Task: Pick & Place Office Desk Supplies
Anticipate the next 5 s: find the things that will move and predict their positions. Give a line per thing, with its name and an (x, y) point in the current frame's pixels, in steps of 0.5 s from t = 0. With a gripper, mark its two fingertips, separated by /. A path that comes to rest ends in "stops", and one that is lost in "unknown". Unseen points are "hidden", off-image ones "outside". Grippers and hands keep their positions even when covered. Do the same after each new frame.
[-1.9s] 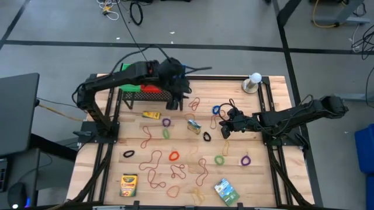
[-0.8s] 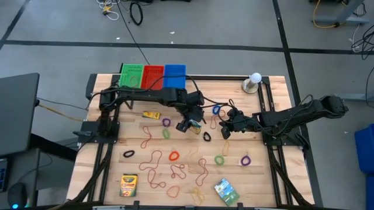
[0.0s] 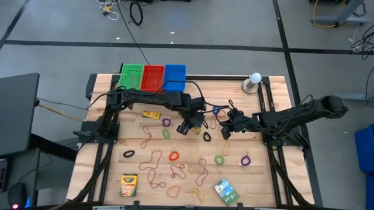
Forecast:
small yellow crayon box: (194, 127) (195, 125) (195, 94) (175, 62) (176, 64) (175, 67) stops
robot's left gripper: (197, 123)/(194, 127) (195, 122)/(194, 125) (193, 92)/(192, 96) (173, 59)/(173, 63) (174, 62)/(174, 65) (173, 65)/(173, 67) (173, 67)/(173, 70) (174, 66)/(174, 70) (175, 63)/(175, 70) (173, 55)/(174, 63) (170, 63)/(170, 65)

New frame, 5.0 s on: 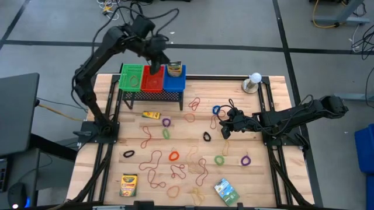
robot's left gripper: (170, 63)/(170, 65) (178, 68)/(178, 69) (167, 57)/(167, 58) (179, 99)/(179, 99) (180, 112)/(181, 112) (178, 127)/(178, 127) (173, 132)/(173, 133) (174, 134)/(174, 135) (175, 134)/(175, 134) (175, 135)/(175, 136) (181, 123)/(181, 126)
robot's right gripper: (219, 123)/(220, 123) (220, 121)/(220, 121) (220, 120)/(220, 120) (219, 124)/(219, 124) (225, 129)/(225, 129) (222, 144)/(224, 141) (220, 160)/(222, 155) (218, 153)/(223, 149) (219, 159)/(221, 153) (219, 158)/(219, 157) (207, 133)/(207, 133)

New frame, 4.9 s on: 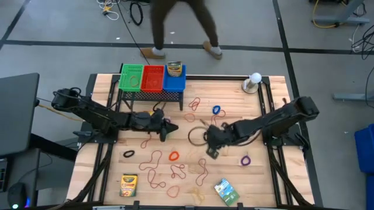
green hair tie: hidden (194, 123) (192, 122) (176, 106) (160, 87) (156, 80) stops
robot's left gripper: (179, 127)/(179, 128) (188, 119)/(191, 125) (191, 120)/(193, 123) (179, 110)/(180, 111) (152, 77)/(153, 77) (151, 76)/(155, 78) (157, 85)/(157, 86) (164, 117)/(165, 117) (160, 138)/(160, 139) (148, 140)/(150, 142) (146, 137)/(151, 139)
robot's right gripper: (210, 140)/(210, 139) (197, 121)/(197, 121) (193, 121)/(193, 121) (191, 117)/(194, 114) (192, 115)/(192, 114) (191, 115)/(192, 114) (198, 119)/(198, 119) (199, 127)/(199, 127) (206, 127)/(206, 127) (216, 128)/(216, 127) (217, 127)/(217, 127)

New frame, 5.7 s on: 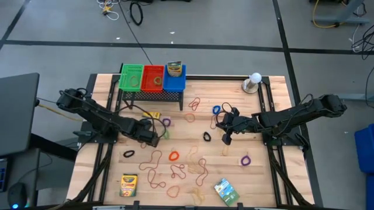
red rubber band: (146, 137) (146, 137) (148, 138) hidden hidden hidden hidden hidden (134, 80) stops
robot's left gripper: (146, 138)/(152, 140) (147, 138)/(150, 139) (151, 139)/(151, 139) (151, 120)/(151, 120) (136, 84)/(136, 84) (130, 66)/(130, 66) (133, 73)/(133, 73) (130, 75)/(133, 77) (126, 69)/(129, 71) (134, 71)/(134, 71) (156, 97)/(156, 97)

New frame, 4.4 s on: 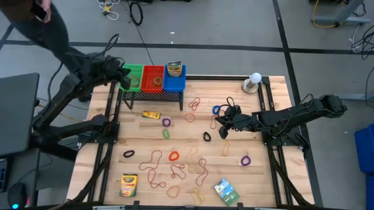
robot's left gripper: (131, 70)/(131, 70) (152, 90)/(152, 90) (160, 113)/(160, 113) (161, 113)/(161, 113) (162, 115)/(162, 115) (162, 115)/(162, 115) (162, 115)/(162, 115) (162, 114)/(162, 115) (162, 115)/(162, 116) (165, 121)/(164, 126) (172, 121)/(171, 130)
robot's right gripper: (215, 119)/(216, 119) (215, 119)/(215, 119) (220, 130)/(221, 130) (218, 155)/(218, 154) (206, 170)/(210, 165) (203, 170)/(209, 166) (205, 169)/(208, 167) (201, 166)/(201, 166) (199, 162)/(199, 162) (185, 141)/(185, 141) (173, 129)/(173, 129)

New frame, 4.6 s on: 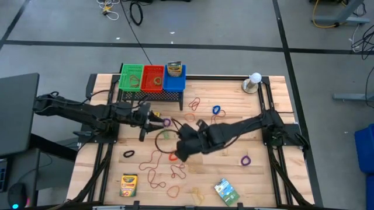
red rubber band: hidden hidden hidden (160, 114) (140, 90) (130, 79) (130, 79) (132, 79) stops
robot's left gripper: (165, 122)/(164, 128) (173, 120)/(172, 128) (172, 124)/(172, 124) (161, 105)/(161, 105) (134, 71)/(134, 71) (125, 63)/(125, 63) (122, 63)/(122, 63) (121, 65)/(121, 65) (122, 67)/(123, 67) (121, 64)/(126, 67) (117, 62)/(124, 66)
robot's right gripper: (183, 137)/(183, 137) (172, 129)/(172, 129) (171, 129)/(171, 129) (181, 129)/(183, 125) (184, 118)/(184, 117) (186, 113)/(186, 113) (186, 112)/(186, 112) (186, 110)/(186, 110) (186, 109)/(186, 109) (186, 108)/(186, 108) (187, 103)/(187, 103)

